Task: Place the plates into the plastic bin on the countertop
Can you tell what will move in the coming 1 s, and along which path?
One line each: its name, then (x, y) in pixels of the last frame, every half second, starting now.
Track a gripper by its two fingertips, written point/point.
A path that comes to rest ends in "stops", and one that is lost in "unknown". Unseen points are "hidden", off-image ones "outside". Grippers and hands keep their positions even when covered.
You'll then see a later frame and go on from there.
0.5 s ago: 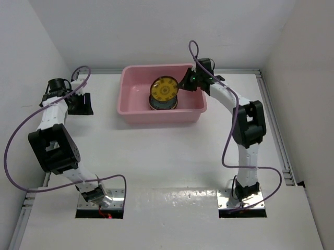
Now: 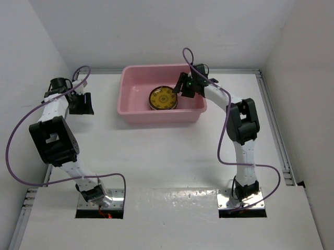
robot's left gripper: (84, 113)/(94, 113) (84, 110)/(93, 110) (94, 106)/(103, 107)
robot's right gripper: (173, 92)/(181, 95) (175, 82)/(191, 83) (238, 115)/(255, 125)

